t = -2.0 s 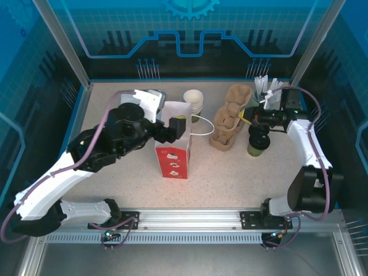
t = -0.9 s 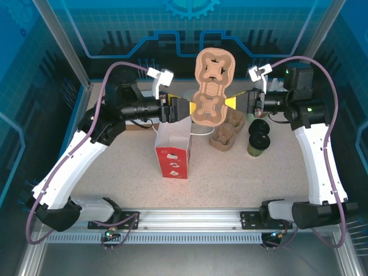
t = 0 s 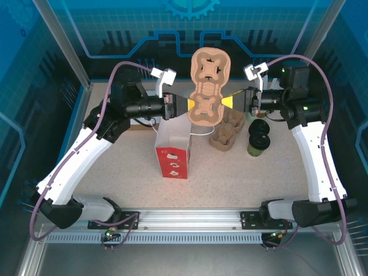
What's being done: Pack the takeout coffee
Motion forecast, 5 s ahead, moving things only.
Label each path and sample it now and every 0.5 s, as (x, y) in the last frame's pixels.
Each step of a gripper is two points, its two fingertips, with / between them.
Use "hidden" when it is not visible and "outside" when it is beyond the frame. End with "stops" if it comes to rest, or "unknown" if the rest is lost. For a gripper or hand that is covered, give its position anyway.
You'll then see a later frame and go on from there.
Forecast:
brown pulp cup carrier: (208, 87) (198, 93) (192, 103) (192, 108) (195, 111) (198, 112) (200, 111) (200, 111) (200, 111) stops
robot's left gripper: (193, 103)/(194, 104) (184, 110)/(184, 110) (179, 119)/(179, 119) (178, 122)/(178, 122) (184, 126)/(184, 126) (186, 125)/(186, 125) (187, 125)/(187, 125) (188, 125)/(188, 125) (189, 125)/(189, 125) (189, 125)/(189, 125) (185, 124)/(191, 126)
robot's right gripper: (223, 101)/(223, 101) (232, 106)/(239, 99) (228, 115)/(245, 94) (215, 124)/(228, 96) (203, 124)/(209, 97) (198, 125)/(202, 103) (198, 121)/(201, 105) (198, 118)/(201, 107) stops

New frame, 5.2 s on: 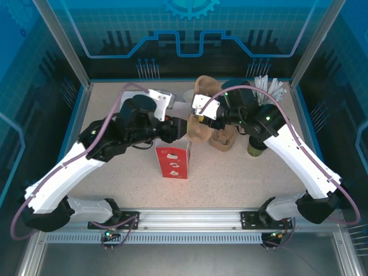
brown pulp cup carrier: (204, 109) (200, 108) (193, 107) (180, 110) (173, 115) (174, 119) (175, 121) (178, 121) (181, 122) (184, 126) (186, 132)
red and white paper bag: (174, 140) (174, 140) (174, 140) (174, 140) (175, 140) (176, 139) (178, 139) (180, 141) stops
robot's left gripper: (177, 120)/(187, 123) (134, 130)/(148, 127) (151, 137)/(164, 132) (156, 137)/(164, 134) (157, 136)/(162, 135) (157, 136)/(159, 135) (159, 136)/(159, 136) (163, 139)/(163, 139) (163, 138)/(163, 138) (163, 135)/(163, 135) (165, 134)/(165, 134)
robot's right gripper: (201, 116)/(204, 105) (203, 112)/(207, 102) (191, 112)/(195, 103) (178, 113)/(181, 106) (169, 119)/(171, 114) (171, 122)/(173, 119) (174, 126)/(177, 123) (178, 123)/(181, 120) (181, 123)/(185, 119) (184, 131)/(187, 126) (185, 138)/(187, 132)

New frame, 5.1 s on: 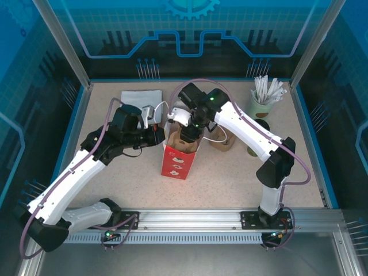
brown pulp cup carrier: (186, 133) (186, 135) (186, 137) (186, 139) (186, 141) (186, 143) (186, 145) stops
robot's right gripper: (185, 139)/(187, 133) (186, 143)/(188, 137) (187, 145)/(189, 139) (188, 146)/(190, 139) (189, 148)/(191, 142) (190, 151)/(192, 144) (192, 154)/(193, 148) (193, 159)/(194, 152) (192, 159)/(193, 153) (190, 161)/(193, 152) (185, 155)/(190, 140)

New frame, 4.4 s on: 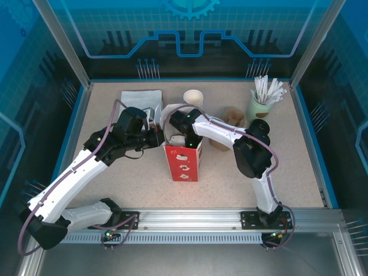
robot's left gripper: (164, 136)/(164, 136) (165, 137)/(165, 137) (165, 137)/(165, 137) (164, 138)/(164, 138) (165, 137)/(165, 137) (163, 137)/(169, 136) (149, 130)/(166, 126) (138, 126)/(156, 121) (125, 115)/(144, 109) (143, 112)/(161, 113) (155, 117)/(167, 118)
robot's right gripper: (191, 161)/(193, 152) (186, 157)/(190, 143) (183, 147)/(189, 131) (183, 133)/(192, 118) (183, 128)/(193, 114) (191, 118)/(205, 105) (196, 123)/(210, 117) (195, 125)/(197, 125) (192, 125)/(193, 124) stops

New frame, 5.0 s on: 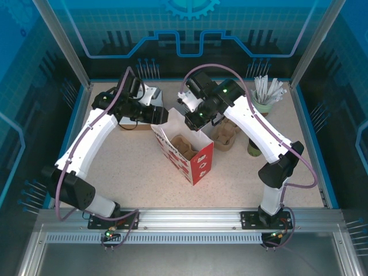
brown pulp cup carrier: (186, 150) (183, 147) (180, 143) (179, 142) (183, 147) (187, 153) stops
red and white paper bag: (184, 146) (181, 144) (177, 142) (175, 141) (181, 144) (186, 147) stops
green coffee cup with black lid: (258, 144) (258, 144) (258, 144) (258, 144) (258, 144) (258, 144) (258, 144) (258, 144) (258, 144) (259, 144) (261, 135)
robot's left gripper: (155, 117)/(167, 118) (162, 120)/(162, 120) (156, 115)/(156, 115) (156, 118)/(156, 118) (166, 123)/(166, 123) (160, 120)/(171, 120) (141, 123)/(159, 121) (139, 126)/(157, 124) stops
robot's right gripper: (190, 126)/(192, 125) (190, 122)/(195, 118) (243, 113)/(259, 111) (252, 129)/(275, 131) (249, 131)/(271, 133) (249, 138)/(271, 139) (251, 141)/(272, 142) (249, 143)/(270, 143) (248, 144)/(268, 144) (250, 144)/(267, 144) (252, 136)/(270, 135)

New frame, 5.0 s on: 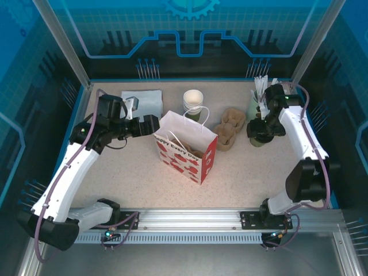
green coffee cup with black lid: (261, 135) (240, 123) (220, 112) (198, 124) (193, 133) (192, 137) (192, 140) (193, 141) (193, 143) (193, 145) (194, 147)
robot's left gripper: (140, 127)/(158, 124) (151, 128)/(165, 123) (158, 128)/(168, 125) (159, 128)/(167, 126) (160, 129)/(168, 127) (159, 129)/(166, 127) (159, 130)/(166, 128) (159, 130)/(165, 128) (162, 128)/(164, 128) (164, 126)/(165, 125) (164, 125)/(165, 125)
robot's right gripper: (252, 136)/(270, 135) (243, 121)/(263, 118) (216, 119)/(235, 111) (193, 132)/(211, 122) (186, 139)/(202, 129) (182, 143)/(198, 133) (184, 146)/(199, 136) (185, 147)/(200, 137) (186, 150)/(201, 139) (186, 152)/(200, 140) (190, 153)/(201, 140)

